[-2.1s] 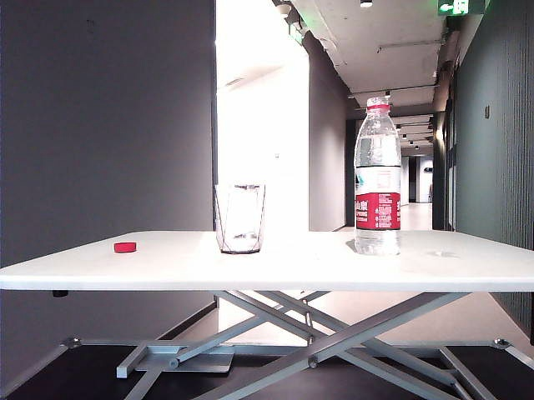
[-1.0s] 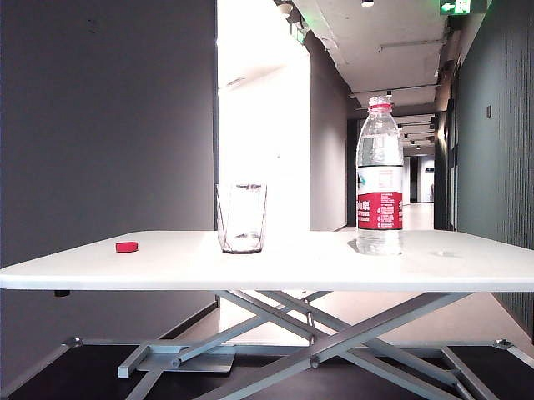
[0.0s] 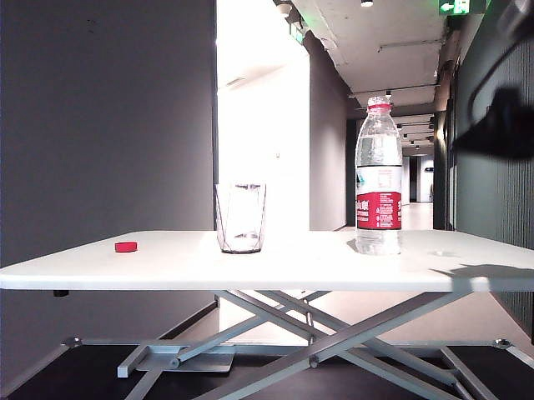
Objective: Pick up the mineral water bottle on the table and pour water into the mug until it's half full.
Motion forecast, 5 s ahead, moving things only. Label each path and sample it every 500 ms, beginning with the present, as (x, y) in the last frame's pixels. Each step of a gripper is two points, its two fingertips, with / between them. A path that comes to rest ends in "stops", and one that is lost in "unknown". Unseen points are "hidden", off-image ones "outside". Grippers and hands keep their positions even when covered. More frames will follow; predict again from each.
clear water bottle with red label: (378, 177) (378, 177) (378, 177) (378, 177) (378, 177) (378, 177) (378, 177) (380, 177) (375, 169) (355, 151) (328, 161)
robot's right gripper: (454, 143)/(489, 140) (408, 157)/(449, 151) (379, 174)/(415, 169) (374, 185)/(408, 179) (365, 190)/(396, 186) (361, 190)/(391, 187) (362, 190)/(390, 188) (366, 189)/(385, 188) (365, 185)/(383, 185) (339, 158)/(358, 153) (304, 177)/(326, 168)

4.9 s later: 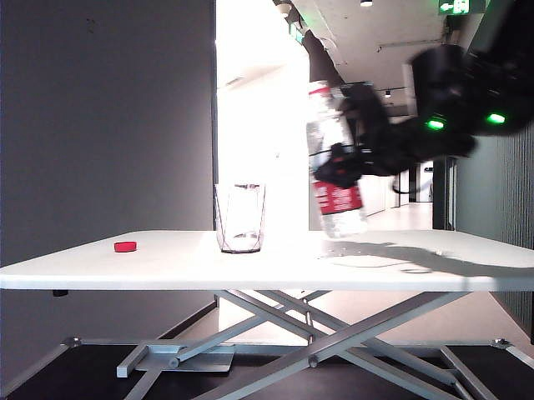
clear water bottle with red label: (332, 161) (313, 161) (320, 164) (327, 166) (332, 166) (329, 161) stops
robot's right gripper: (314, 175)/(337, 168) (298, 177)/(319, 160) (315, 187)/(331, 164) (327, 186)/(336, 162) (337, 186)/(340, 160) (334, 178)/(335, 151) (336, 179)/(333, 152) (339, 178)/(335, 151) (339, 177)/(335, 151) (339, 177)/(335, 150) (336, 180)/(339, 153)

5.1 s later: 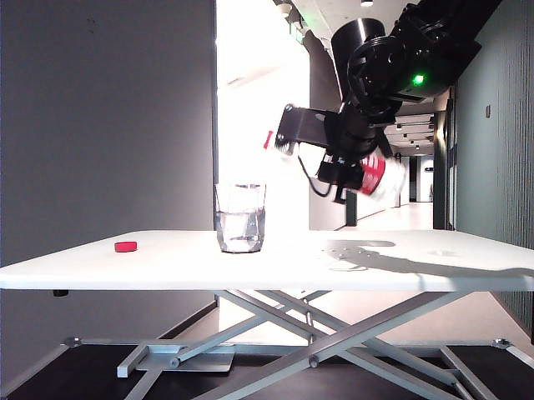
clear water bottle with red label: (333, 162) (322, 156) (350, 156) (345, 177) stops
robot's right gripper: (334, 182)/(340, 156) (308, 174)/(332, 164) (334, 166)/(357, 165) (331, 188)/(352, 188) (318, 185)/(355, 184) (319, 184)/(352, 184) (346, 182)/(378, 182) (406, 143)/(408, 143) (521, 112)/(524, 112) outside outside

